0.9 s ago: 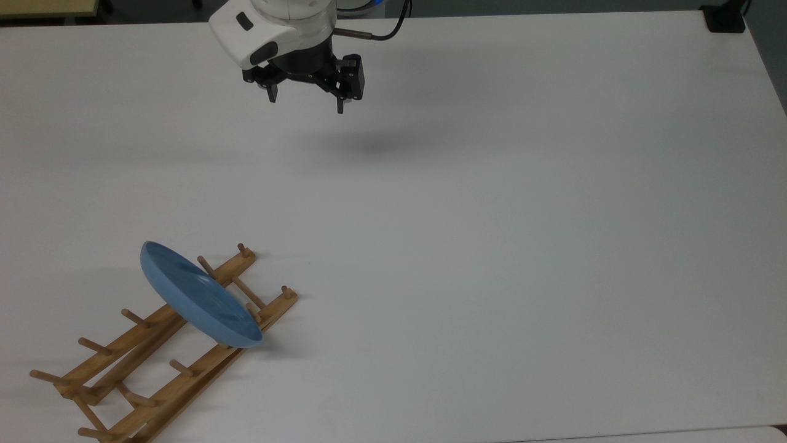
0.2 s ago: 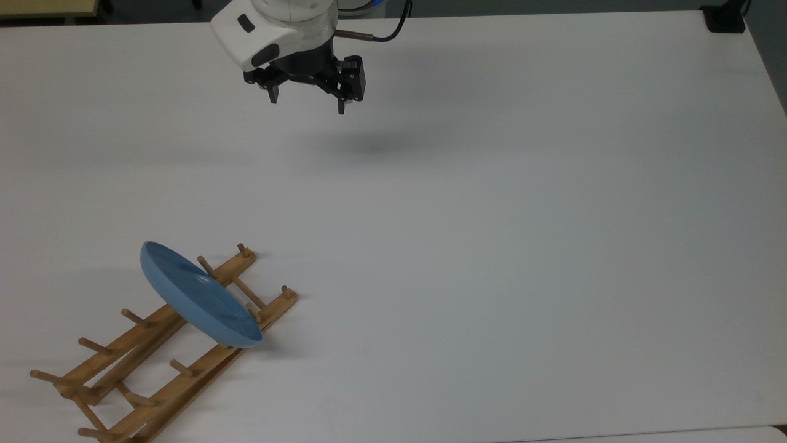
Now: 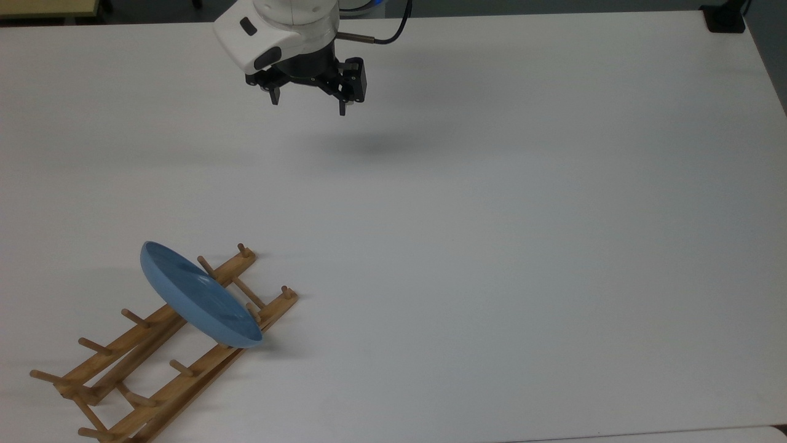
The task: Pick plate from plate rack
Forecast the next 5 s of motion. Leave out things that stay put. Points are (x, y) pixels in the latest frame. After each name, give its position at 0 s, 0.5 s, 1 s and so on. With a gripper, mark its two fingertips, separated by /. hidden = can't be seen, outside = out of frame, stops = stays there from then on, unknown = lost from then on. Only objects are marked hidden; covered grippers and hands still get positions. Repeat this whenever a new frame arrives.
blue plate: (200, 295) (200, 295) (200, 295) (200, 295) (200, 295) (200, 295) (200, 295) (200, 295) (200, 295) (196, 298) (175, 294)
gripper: (279, 100)/(341, 109) (279, 100)/(340, 110) (275, 99)/(338, 109) (243, 113)/(309, 125) (205, 138)/(276, 148) (175, 195)/(250, 205) (120, 237)/(189, 248) (106, 244)/(164, 253) (126, 266)/(148, 268) (134, 267)/(141, 268) (109, 257)/(115, 258)

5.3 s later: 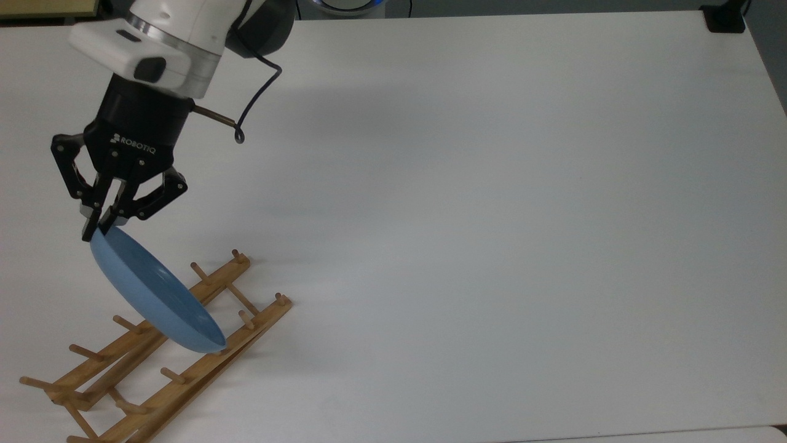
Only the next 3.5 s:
blue plate: (157, 289) (237, 306) (396, 267) (408, 188) (371, 180) stops
gripper: (88, 239)/(94, 241) (155, 253)/(161, 254) (340, 238)/(344, 238) (353, 182)/(357, 182) (297, 177)/(317, 174) (268, 175)/(322, 168) (244, 109)/(308, 115) (248, 84)/(313, 93)

